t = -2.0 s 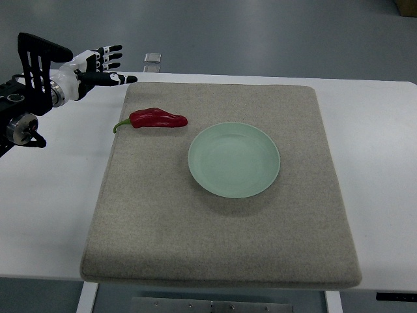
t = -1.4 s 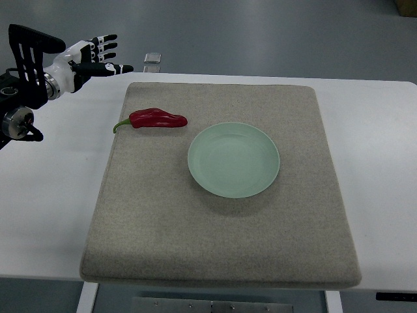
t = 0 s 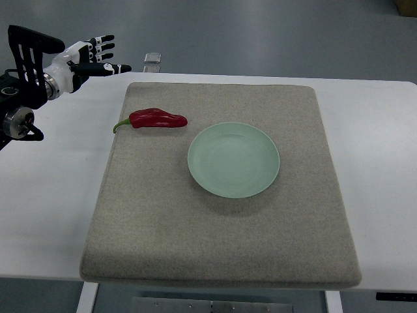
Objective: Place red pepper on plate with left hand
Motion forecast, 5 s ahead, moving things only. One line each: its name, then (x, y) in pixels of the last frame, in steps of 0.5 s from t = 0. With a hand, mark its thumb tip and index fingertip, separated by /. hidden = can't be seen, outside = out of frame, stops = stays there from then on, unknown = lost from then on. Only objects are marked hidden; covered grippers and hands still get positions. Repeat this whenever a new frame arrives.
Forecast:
black and white robot hand: (131, 68)/(114, 37) (133, 53)/(115, 24) (130, 37)/(111, 7) (143, 37)/(130, 2) (159, 102)/(165, 51) (152, 123)/(169, 73) (154, 124)/(170, 84) (155, 124)/(170, 91) (156, 124)/(170, 97) (156, 125)/(169, 103) (155, 130)/(167, 109)

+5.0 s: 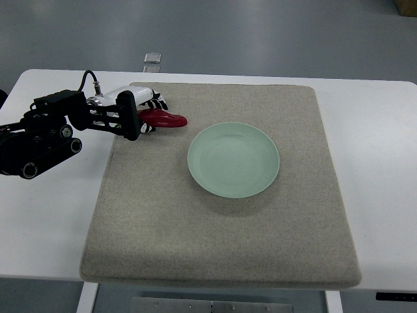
red pepper: (155, 119) (155, 119) (157, 117) (164, 107) (190, 100) (219, 120) (230, 142) (230, 151) (232, 147) stops
black and white robot hand: (155, 130)/(167, 109) (158, 128)/(169, 112) (160, 125)/(170, 110) (169, 116)/(177, 100) (196, 110)/(206, 93) (223, 131)/(236, 114) (233, 154)/(247, 138) (232, 159)/(249, 139) (230, 163)/(254, 124) (202, 125)/(209, 83) (169, 77)/(153, 36)

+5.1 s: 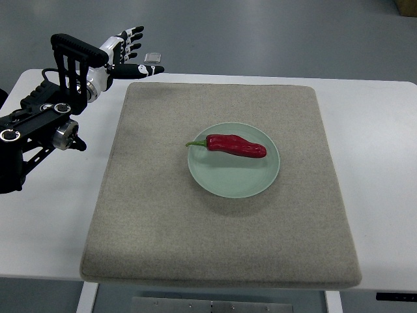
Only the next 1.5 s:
black and white robot hand: (164, 69)/(143, 28) (143, 77)/(118, 47) (126, 66)/(99, 42) (123, 72)/(96, 48)

